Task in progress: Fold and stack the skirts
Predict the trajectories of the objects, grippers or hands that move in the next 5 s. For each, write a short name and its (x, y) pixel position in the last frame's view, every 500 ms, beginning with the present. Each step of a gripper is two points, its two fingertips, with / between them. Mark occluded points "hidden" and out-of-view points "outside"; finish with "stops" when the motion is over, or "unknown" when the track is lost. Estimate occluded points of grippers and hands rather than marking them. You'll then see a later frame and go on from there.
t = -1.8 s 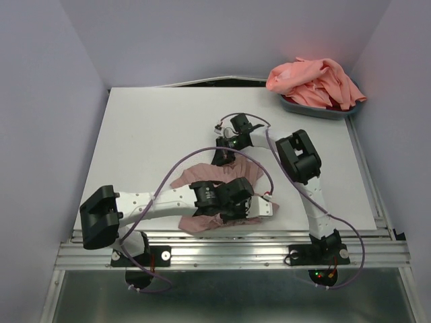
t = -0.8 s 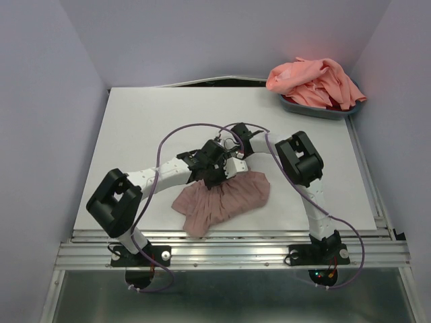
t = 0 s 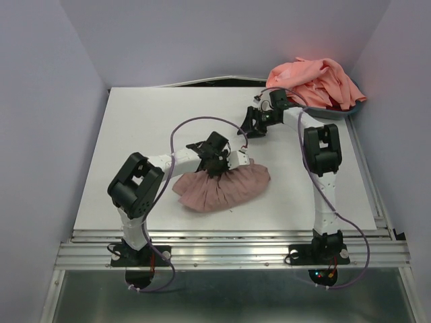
dusty pink skirt: (222, 186) (212, 171) (212, 172) (212, 172) (202, 163) (172, 142) (150, 125) (148, 115) stops
robot's left gripper: (220, 171)/(220, 171) (209, 140)/(210, 156) (198, 93)/(214, 110) (201, 166)/(216, 170) (201, 160)/(215, 162) (156, 140)/(173, 148) (140, 116)/(155, 124) (142, 109)/(158, 118) (130, 66)/(150, 77) (147, 98)/(170, 109) (165, 111)/(184, 121)
robot's right gripper: (237, 134)/(245, 138) (253, 129)/(265, 133) (256, 138)/(268, 142) (258, 138)/(271, 141) (258, 139)/(272, 143) (258, 143)/(272, 145) (260, 145)/(274, 148) (259, 147)/(272, 151) (265, 131)/(280, 133) (287, 80)/(310, 78) (276, 89)/(294, 81)

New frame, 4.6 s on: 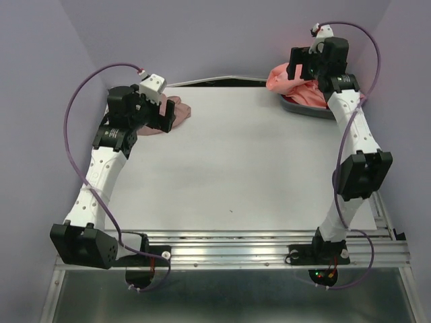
coral pleated skirt: (315, 82) (315, 82) (319, 82) (311, 65) (273, 96) (238, 159) (231, 180) stops
robot's left gripper: (154, 106)/(175, 116) (168, 113)/(186, 122) (172, 115)/(190, 123) (166, 114)/(184, 121) (158, 110)/(178, 116) (158, 124)/(176, 133) (172, 138)/(185, 148) (199, 153)/(207, 159) (204, 165)/(212, 170) (201, 160)/(210, 165) (198, 159)/(208, 163)
robot's right gripper: (288, 69)/(311, 66) (275, 91)/(293, 83) (293, 76)/(293, 76) (327, 10)/(328, 10) (312, 4)/(312, 4) (243, 157)/(243, 157) (228, 182)/(237, 168) (236, 148)/(246, 142) (231, 141)/(239, 133) (228, 155)/(236, 148) (232, 151)/(232, 151)

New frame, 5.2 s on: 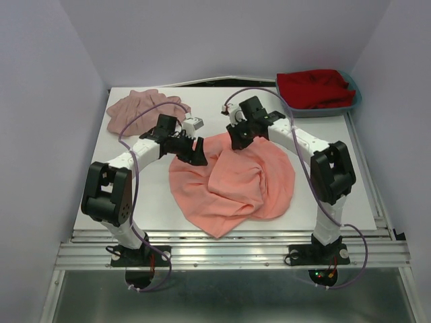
coral pleated skirt: (231, 182) (231, 182) (231, 182) (231, 182) (231, 182) (231, 182) (230, 181) (231, 179) (233, 178) (239, 177) (248, 173)
robot's left gripper: (198, 159)/(208, 164) (215, 156)/(223, 160) (222, 154)/(228, 156) (228, 156)/(230, 157) (223, 156)/(228, 158) (228, 151)/(228, 151) (239, 142)/(239, 142) (235, 125)/(240, 133) (214, 131)/(227, 137) (226, 152)/(237, 158) (229, 158)/(239, 162)
robot's right gripper: (232, 148)/(234, 147) (231, 162)/(243, 151) (238, 158)/(252, 147) (243, 152)/(256, 142) (242, 155)/(253, 144) (240, 156)/(250, 145) (237, 150)/(241, 141) (261, 132)/(261, 132) (270, 138)/(270, 138) (277, 127)/(277, 127) (281, 111)/(281, 111)

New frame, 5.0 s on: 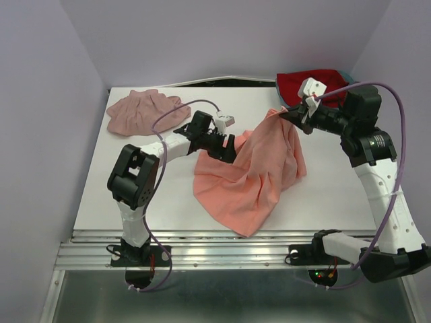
coral pleated skirt: (249, 173) (239, 141) (233, 90) (237, 121) (247, 154) (247, 166) (245, 169) (243, 171) (234, 171) (238, 168) (241, 168)
robot's left gripper: (229, 158)/(239, 162) (203, 115)/(203, 115) (185, 44)/(185, 44) (186, 103)/(186, 103) (191, 166)/(193, 170) (187, 167)/(193, 184) (201, 163)/(205, 173) (195, 182)/(198, 192) (180, 152)/(188, 159) (181, 155)/(189, 162) (202, 170)/(207, 182)
robot's right gripper: (281, 111)/(281, 111) (290, 93)/(290, 92) (285, 45)/(285, 45) (278, 101)/(278, 101) (275, 180)/(276, 172) (284, 163)/(293, 143) (311, 156)/(325, 157) (306, 162)/(306, 162) (241, 147)/(241, 147) (260, 140)/(260, 140) (282, 136)/(299, 136)

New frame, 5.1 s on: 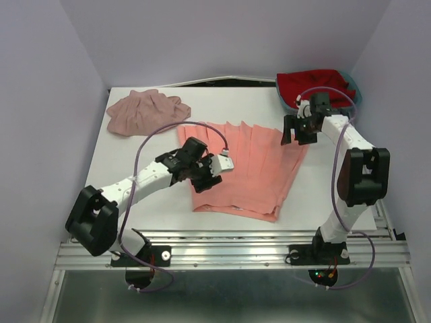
coral pleated skirt: (241, 168) (241, 168) (237, 163) (232, 154) (232, 155) (232, 155) (232, 153) (238, 151) (238, 150) (237, 148) (238, 155)
robot's left gripper: (207, 175)/(210, 188) (204, 203)/(205, 205) (206, 198)/(206, 198) (210, 193)/(210, 196) (216, 193)/(216, 198) (207, 196)/(207, 199) (226, 210)/(226, 211) (251, 169)/(253, 182) (196, 162)/(199, 168) (211, 180)/(211, 185) (227, 188)/(229, 197)
robot's right gripper: (282, 144)/(298, 144) (279, 167)/(288, 168) (277, 155)/(285, 156) (285, 148)/(298, 148) (281, 170)/(290, 174) (275, 182)/(279, 185) (288, 171)/(288, 171) (290, 136)/(302, 133) (265, 163)/(273, 160) (266, 152)/(273, 149) (279, 133)/(286, 132)

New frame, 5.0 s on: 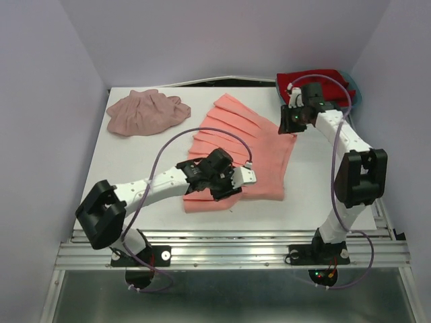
robot's left gripper: (227, 188)/(229, 197) (190, 151)/(204, 162) (175, 153)/(188, 152) (188, 153)/(198, 150) (192, 151)/(201, 148) (206, 153)/(213, 152) (201, 151)/(210, 148) (199, 149)/(209, 147) (176, 134)/(192, 137) (240, 165)/(243, 179) (244, 174)/(248, 189)
robot's right gripper: (279, 133)/(286, 132) (281, 163)/(286, 165) (279, 165)/(281, 166) (279, 165)/(279, 165) (279, 165)/(279, 165) (280, 165)/(280, 165) (280, 163)/(280, 163) (286, 160)/(286, 160) (283, 144)/(291, 147) (285, 131)/(293, 132) (287, 134)/(291, 134)

